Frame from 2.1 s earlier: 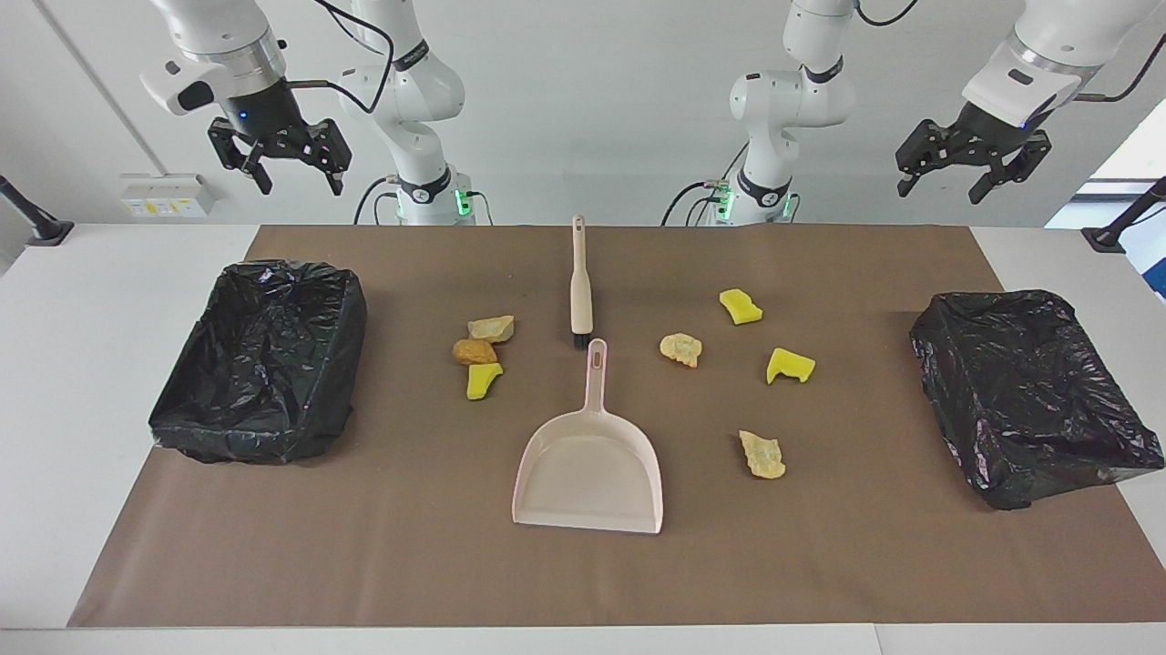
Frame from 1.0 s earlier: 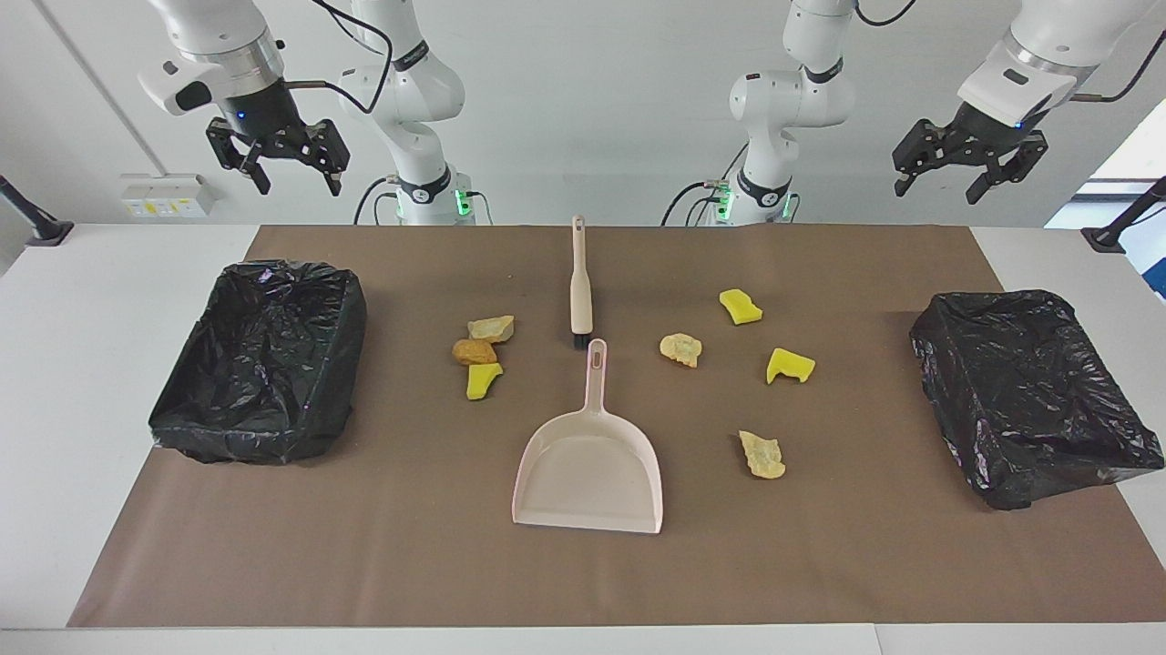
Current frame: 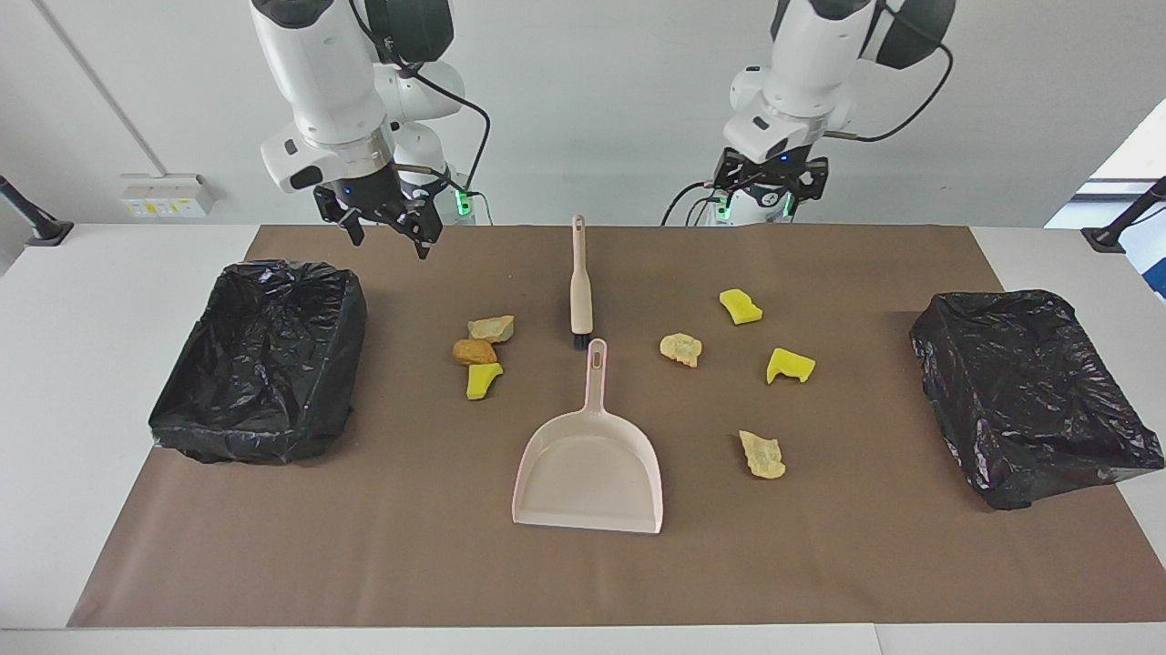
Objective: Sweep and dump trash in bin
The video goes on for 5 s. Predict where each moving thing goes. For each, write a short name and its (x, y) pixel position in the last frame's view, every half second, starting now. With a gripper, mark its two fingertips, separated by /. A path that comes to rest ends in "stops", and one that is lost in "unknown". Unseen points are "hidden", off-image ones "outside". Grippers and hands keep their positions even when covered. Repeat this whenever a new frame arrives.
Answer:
pink dustpan: (588, 462) (588, 462) (588, 462) (588, 462) (588, 462) (588, 462) (585, 463) (579, 463) (581, 438) (559, 352) (577, 337)
beige hand brush: (581, 287) (581, 287) (581, 287) (581, 287) hidden hidden hidden (658, 292) (710, 300) (760, 339) (800, 421)
rounded beige scrap: (680, 348) (680, 348) (680, 348) (680, 348) (680, 348) (680, 348) (680, 348) (694, 348) (742, 353) stops
robot's left gripper: (732, 205)/(789, 211) (628, 216)/(678, 223) (561, 240)/(604, 245) (560, 247)/(601, 251) (561, 245)/(594, 248) (576, 244)/(590, 245) (599, 231)/(611, 231) (641, 248)/(654, 245) (681, 242)/(693, 238) (715, 276)/(727, 272) (746, 369)/(757, 363)
robot's right gripper: (361, 241)/(421, 254) (412, 279)/(470, 291) (469, 316)/(525, 328) (539, 332)/(593, 342) (566, 359)/(617, 368) (566, 366)/(616, 375) (572, 375)/(612, 381) (580, 380)/(598, 383) (540, 353)/(560, 350) (490, 272)/(507, 263) (497, 300)/(505, 286)

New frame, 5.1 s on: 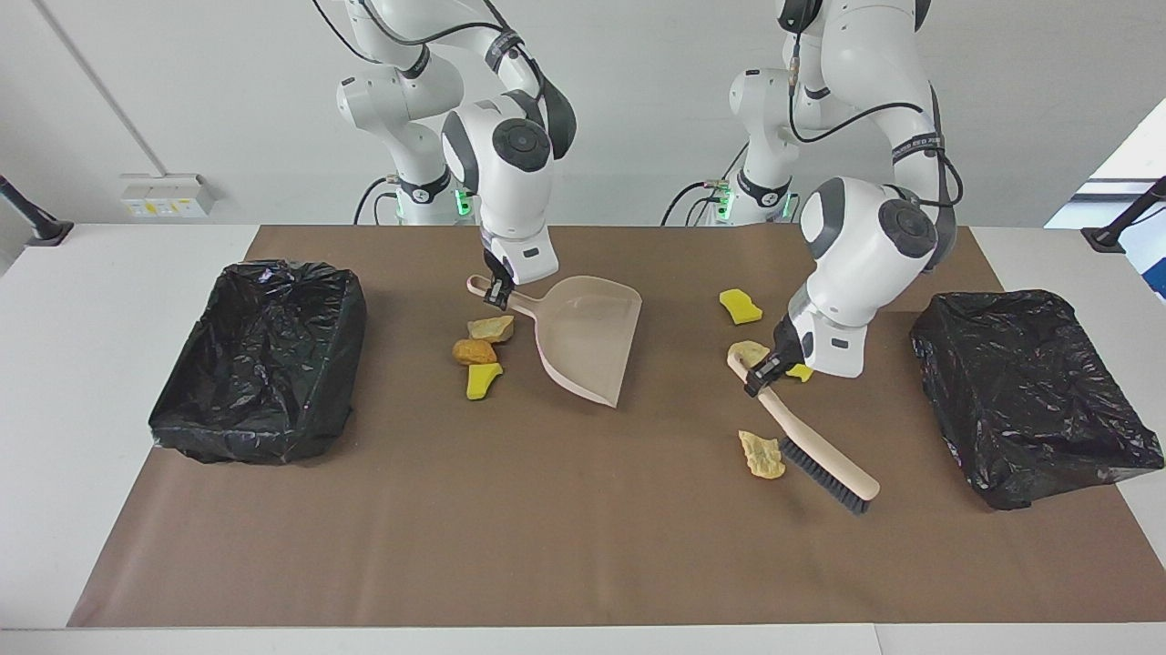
pink dustpan: (581, 333) (614, 328) (614, 332) (612, 331) (613, 331) (618, 328) stops
beige hand brush: (811, 442) (778, 483) (735, 437) (719, 365) (722, 316) (779, 315) (830, 315) (801, 343) (736, 342) (680, 321) (691, 293)
notched yellow sponge piece: (791, 366) hidden (795, 363) (803, 356) (807, 355) (807, 355) (806, 356) (784, 367) (721, 358) (659, 336) (647, 332)
rounded beige scrap: (747, 357) (747, 353) hidden (751, 350) (752, 348) (752, 348) (752, 347) (747, 346) (706, 333) (648, 307) (627, 295)
pale yellow scrap: (762, 455) (762, 455) (763, 433) (766, 378) (762, 373) (762, 373) (761, 373) (751, 372) (695, 355) (633, 330) (615, 320)
robot's left gripper: (751, 392)/(760, 385) (716, 435)/(724, 427) (684, 402)/(692, 394) (663, 331)/(671, 322) (667, 275)/(675, 267) (730, 264)/(740, 257) (796, 269)/(808, 265) (791, 293)/(803, 293) (735, 294)/(747, 296) (677, 271)/(690, 275) (681, 243)/(694, 244)
robot's right gripper: (500, 308)/(506, 294) (536, 312)/(539, 299) (536, 315)/(541, 302) (536, 313)/(541, 300) (536, 313)/(541, 300) (538, 313)/(542, 300) (549, 304)/(554, 291) stops

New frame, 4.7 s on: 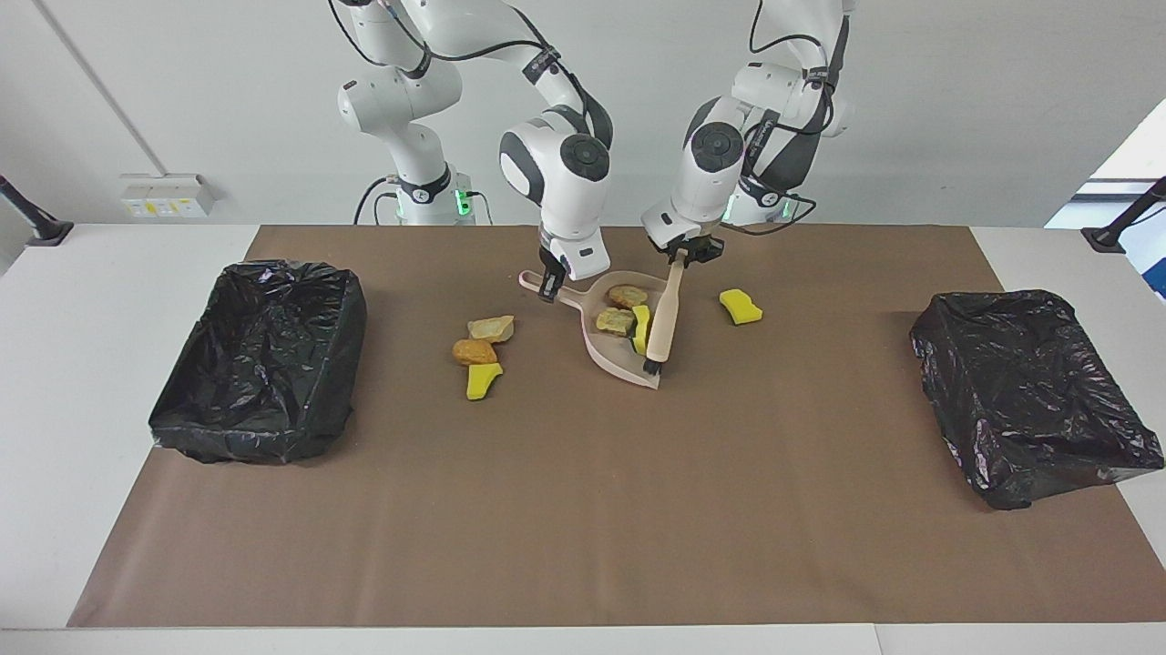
pink dustpan: (623, 324) (623, 324) (622, 322) (620, 321) (618, 320) (618, 320) (618, 320) (616, 320) (589, 316) (559, 312) (450, 299)
beige hand brush: (665, 313) (708, 281) (742, 272) (739, 291) (725, 313) (669, 309) (659, 279) (672, 262) (665, 254) (657, 247) (625, 242)
yellow sponge piece: (740, 306) (740, 306) (734, 308) (727, 315) (708, 327) (644, 340) (633, 322) (636, 320) (610, 318) (581, 316) (472, 303)
notched yellow sponge piece: (641, 327) (650, 335) (650, 332) (649, 330) (645, 329) (612, 342) (610, 342) (610, 342) (579, 340) (544, 338) (425, 327)
rounded beige scrap: (627, 295) (627, 295) (624, 293) (621, 293) (619, 293) (618, 296) (623, 291) (623, 291) (600, 287) (574, 283) (474, 265)
pale yellow scrap: (614, 320) (616, 320) (615, 318) (614, 318) (611, 318) (603, 316) (601, 308) (601, 309) (574, 305) (544, 300) (437, 281)
robot's left gripper: (672, 262)/(684, 265) (690, 227)/(702, 225) (719, 215)/(731, 209) (729, 234)/(739, 228) (695, 273)/(706, 270) (651, 263)/(663, 263) (650, 231)/(662, 230) (654, 215)/(666, 213) (649, 208)/(660, 205) (636, 206)/(647, 204) (611, 202)/(623, 201)
robot's right gripper: (549, 301)/(554, 289) (549, 301)/(553, 289) (548, 304)/(552, 291) (545, 308)/(549, 295) (543, 308)/(546, 295) (543, 308)/(546, 295) (543, 308)/(546, 295) (543, 308)/(546, 295) (528, 306)/(532, 293) (471, 289)/(477, 275) (354, 264)/(365, 249)

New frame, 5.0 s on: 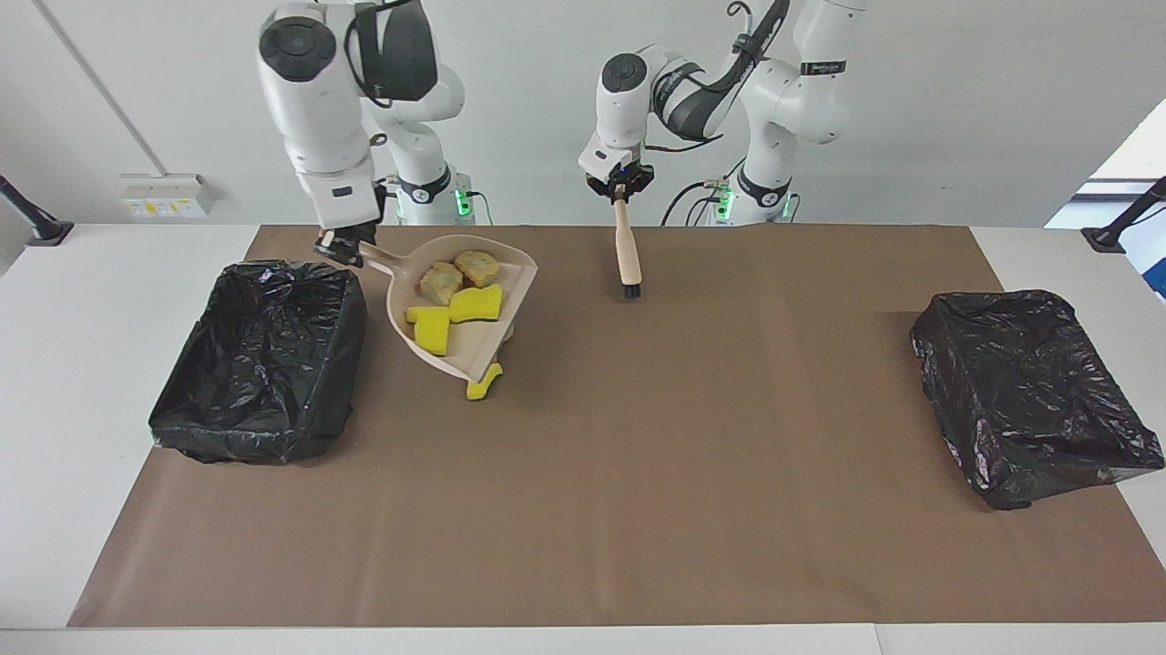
pink dustpan: (454, 300) (317, 271) (229, 294) (169, 309) (161, 308) (155, 290) (154, 275) (159, 235) (209, 231) (283, 278) (371, 337)
yellow sponge piece: (475, 304) (342, 275) (264, 300) (239, 326) (245, 334) (251, 332) (259, 331) (260, 331) (255, 333) hidden (251, 333)
notched yellow sponge piece: (428, 327) (293, 302) (214, 324) (184, 342) (208, 342) (227, 330) (235, 329) (235, 344) (227, 354) stops
rounded beige scrap: (477, 266) (346, 239) (272, 263) (227, 282) (267, 297) (277, 300) (277, 300) (277, 300) (277, 300) hidden (277, 300)
pale yellow scrap: (441, 282) (306, 255) (225, 278) (198, 302) (258, 317) (275, 319) (279, 318) (279, 318) (277, 318) hidden (277, 318)
robot's left gripper: (612, 202)/(623, 201) (609, 206)/(620, 205) (603, 211)/(632, 210) (614, 227)/(660, 227) (701, 249)/(756, 252) (803, 200)/(867, 204) (827, 191)/(893, 194) (838, 190)/(904, 192) (868, 193)/(934, 198) stops
robot's right gripper: (358, 264)/(370, 250) (213, 239)/(225, 223) (98, 246)/(113, 232) (50, 280)/(59, 264) (44, 290)/(49, 273) (31, 275)/(34, 257) (30, 260)/(32, 242) (24, 198)/(30, 181) (78, 179)/(89, 163) (204, 207)/(224, 197) (348, 245)/(369, 242)

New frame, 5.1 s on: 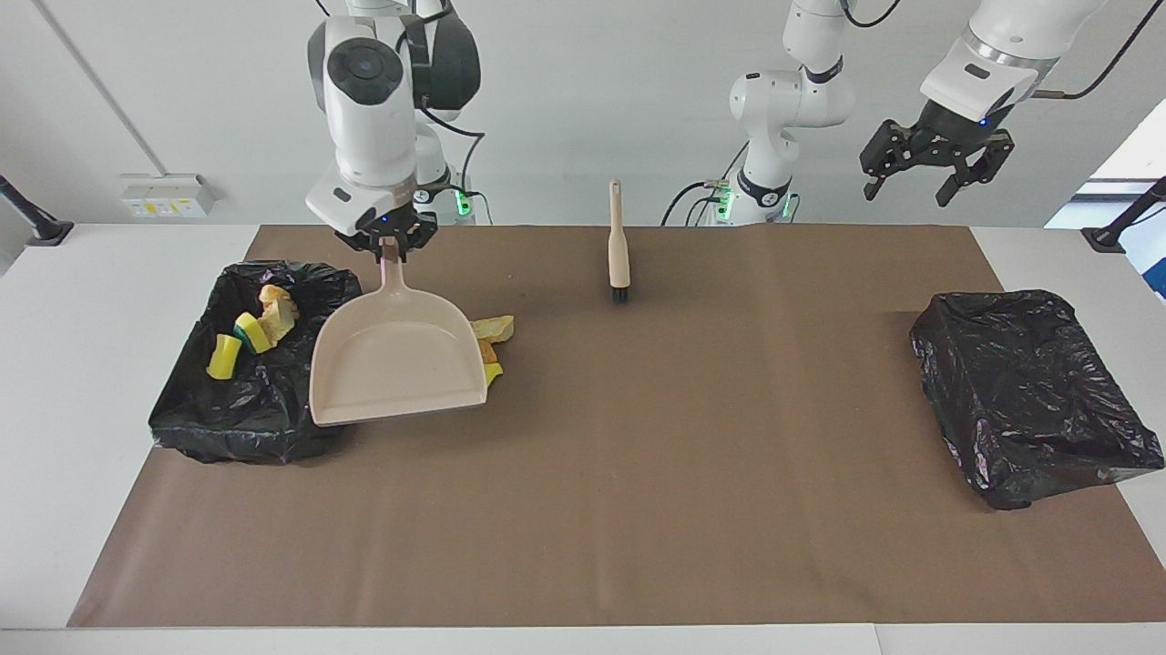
pink dustpan: (395, 353) (491, 414) (624, 413) (625, 438) stops
robot's left gripper: (873, 196)/(941, 200) (887, 195)/(954, 199) (881, 195)/(949, 201) (887, 195)/(955, 200) (882, 193)/(949, 199) (884, 195)/(952, 201) (887, 210)/(956, 216) (803, 275)/(870, 286) (688, 323)/(748, 333) (622, 361)/(674, 369) (601, 371)/(651, 377)
robot's right gripper: (381, 259)/(402, 258) (498, 321)/(517, 322) (622, 331)/(639, 332) (623, 355)/(640, 356) (620, 362)/(637, 363) (616, 357)/(633, 357) (578, 340)/(629, 342) (554, 254)/(608, 258) (573, 201)/(619, 204) (593, 192)/(635, 196) (593, 201)/(634, 204)

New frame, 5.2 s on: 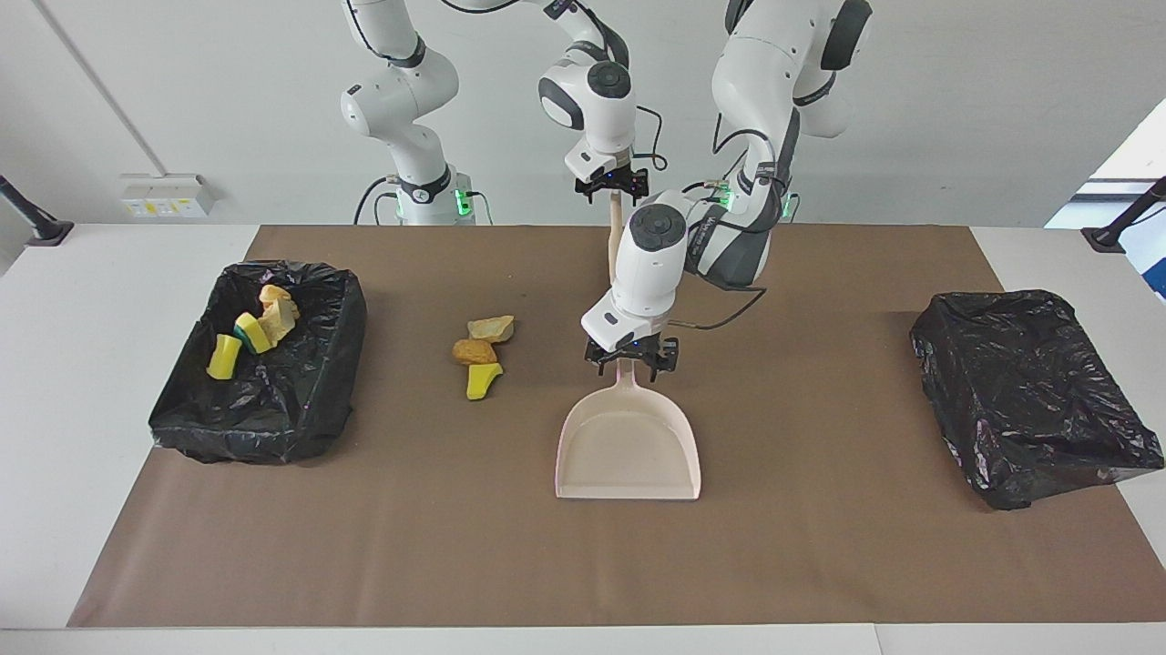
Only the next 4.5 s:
pink dustpan: (627, 437) (623, 438) (637, 425) (647, 409) (647, 387) (640, 365) (612, 349) (598, 343) (594, 337) (597, 333)
beige hand brush: (618, 246) (618, 246) (618, 246) (609, 244) (576, 235) (530, 243) (453, 320) (450, 340) (507, 322) (561, 307)
beige wedge scrap: (490, 327) (490, 327) (490, 327) (490, 327) (490, 327) (490, 327) (490, 327) (496, 323) (523, 303) (545, 297)
orange-brown scrap: (474, 351) (474, 351) (474, 351) (474, 351) (474, 351) (474, 351) (474, 351) (484, 348) (534, 325) (587, 307)
small yellow sponge piece: (483, 380) (483, 380) (483, 380) (483, 380) (483, 380) (483, 380) (483, 380) (489, 377) (539, 353) (595, 333)
robot's left gripper: (603, 372)/(650, 378) (619, 378)/(637, 380) (658, 353)/(676, 359) (687, 355)/(702, 365) (708, 354)/(717, 368) (692, 330)/(698, 344) (661, 319)/(664, 332) (647, 318)/(650, 331) stops
robot's right gripper: (593, 201)/(633, 204) (594, 202)/(633, 204) (595, 205)/(632, 207) (608, 208)/(620, 209) (602, 200)/(614, 201) (529, 190)/(542, 193) (428, 272)/(442, 273) (432, 287)/(446, 288) (486, 272)/(499, 270) (541, 258)/(553, 254)

